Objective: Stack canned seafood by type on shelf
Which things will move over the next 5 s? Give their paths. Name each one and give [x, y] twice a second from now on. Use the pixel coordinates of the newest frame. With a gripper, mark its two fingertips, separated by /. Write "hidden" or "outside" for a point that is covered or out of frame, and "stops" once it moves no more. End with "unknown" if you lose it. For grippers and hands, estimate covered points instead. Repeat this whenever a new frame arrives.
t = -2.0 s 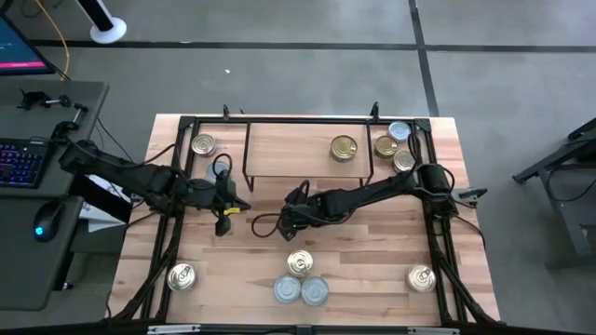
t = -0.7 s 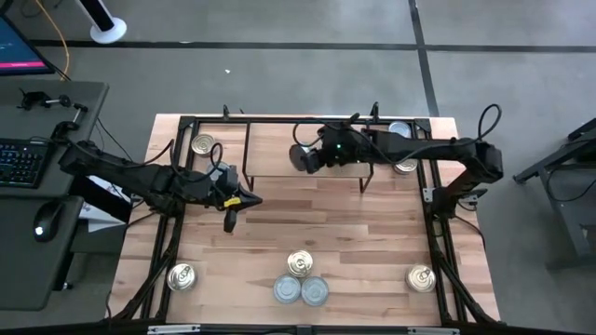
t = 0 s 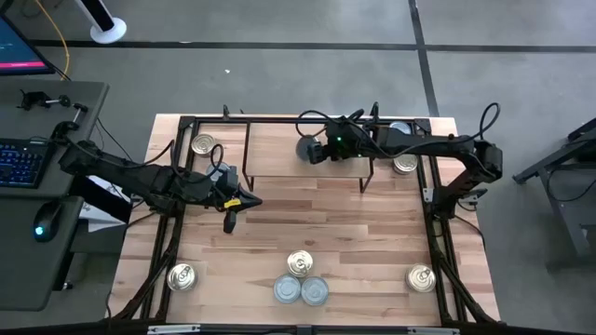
gray-blue can: [308, 150] [308, 151] hidden hidden hidden [321, 145] stops
robot's right gripper: [308, 151]/[318, 149] [316, 140]/[327, 135] [295, 149]/[296, 148] [289, 153]/[289, 153] [301, 149]/[301, 149] [310, 147]/[310, 147] [357, 147]/[357, 147] [398, 151]/[398, 151] [395, 151]/[395, 151] [393, 148]/[393, 148] [388, 154]/[388, 154]

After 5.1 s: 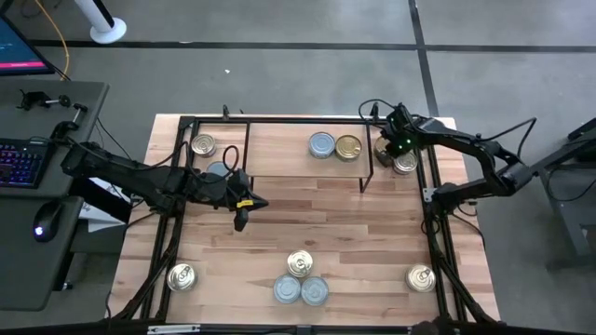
gold can: [386, 147] [386, 148] [385, 153] [384, 158] [384, 164] [384, 171] [380, 180] [376, 191] [375, 202] [376, 213] [373, 221]
robot's right gripper: [388, 152]/[388, 152] [385, 148]/[385, 148] [386, 155]/[386, 155] [385, 170]/[385, 170] [388, 176]/[388, 176] [389, 177]/[389, 177] [384, 186]/[384, 186] [381, 195]/[381, 195] [380, 206]/[380, 206] [382, 218]/[382, 218] [373, 231]/[373, 231]

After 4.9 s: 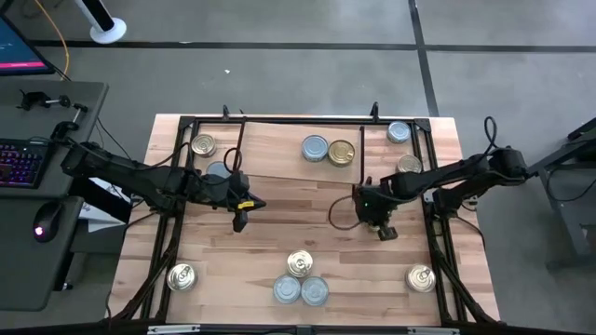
gold can: [373, 221] hidden hidden hidden [318, 233] [318, 233] [314, 236] [308, 223] [305, 213] [306, 213] [308, 218]
robot's left gripper: [266, 204]/[266, 204] [266, 204]/[266, 204] [275, 200]/[275, 200] [288, 216]/[288, 216] [310, 228]/[310, 228] [309, 233]/[309, 233] [303, 234]/[303, 234] [293, 238]/[293, 238] [280, 223]/[280, 223] [298, 208]/[298, 208] [297, 219]/[297, 219]
robot's right gripper: [370, 226]/[370, 226] [369, 249]/[369, 249] [337, 250]/[337, 250] [315, 238]/[315, 238] [340, 238]/[340, 238] [332, 239]/[332, 239] [322, 246]/[322, 246] [310, 243]/[310, 243] [310, 228]/[310, 228] [324, 218]/[324, 218] [322, 216]/[322, 216]

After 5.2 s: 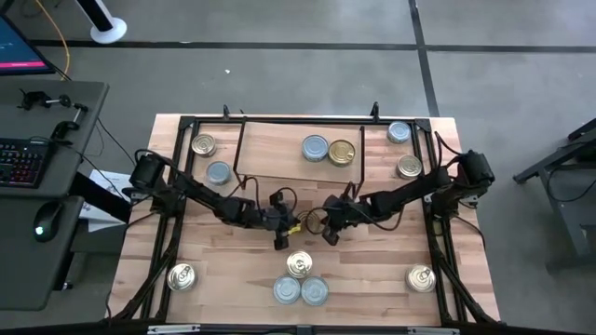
gold can: [308, 221] [310, 223] [312, 225] hidden hidden [319, 220] [338, 187] [342, 149] stops
robot's left gripper: [295, 224]/[295, 224] [293, 225]/[293, 225] [289, 228]/[289, 228] [266, 226]/[266, 226] [264, 224]/[264, 224] [271, 225]/[271, 225] [276, 198]/[276, 198] [281, 183]/[281, 183] stops
robot's right gripper: [320, 223]/[320, 223] [309, 232]/[309, 232] [304, 222]/[304, 222] [322, 229]/[325, 219] [324, 238]/[330, 222] [322, 231]/[325, 225] [339, 195]/[342, 189] [344, 151]/[347, 150] [343, 146]/[347, 147] stops

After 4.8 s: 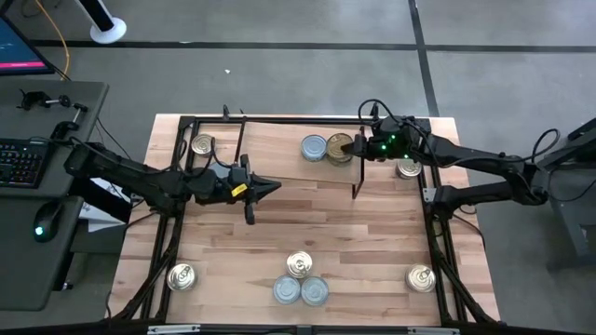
robot's left gripper: [281, 185]/[281, 185] [281, 186]/[281, 186] [281, 185]/[281, 185] [282, 188]/[282, 188] [284, 179]/[284, 179] [284, 176]/[284, 176] [283, 177]/[283, 177] [283, 211]/[283, 211] [310, 237]/[310, 237] [317, 246]/[317, 246] [316, 241]/[316, 241]
robot's right gripper: [340, 148]/[348, 151] [343, 147]/[351, 150] [342, 142]/[352, 143] [344, 138]/[354, 135] [339, 158]/[347, 150] [337, 174]/[342, 163] [335, 180]/[339, 169] [366, 268]/[366, 267] [407, 282]/[407, 282] [422, 275]/[422, 275] [421, 279]/[421, 279]

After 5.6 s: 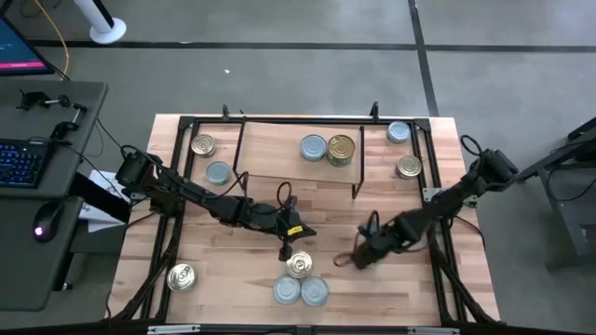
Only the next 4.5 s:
robot's left gripper: [316, 233]/[316, 233] [309, 231]/[309, 231] [311, 236]/[311, 236] [312, 230]/[312, 230] [310, 233]/[310, 233] [304, 234]/[304, 234] [291, 230]/[291, 230] [271, 222]/[271, 222] [270, 218]/[270, 218] [271, 213]/[271, 213]
robot's right gripper: [367, 254]/[367, 254] [323, 233]/[323, 233] [338, 232]/[338, 232] [335, 233]/[335, 233] [332, 233]/[332, 233] [320, 239]/[320, 239] [317, 236]/[317, 236] [309, 234]/[309, 227] [320, 240]/[312, 222] [321, 234]/[315, 220]

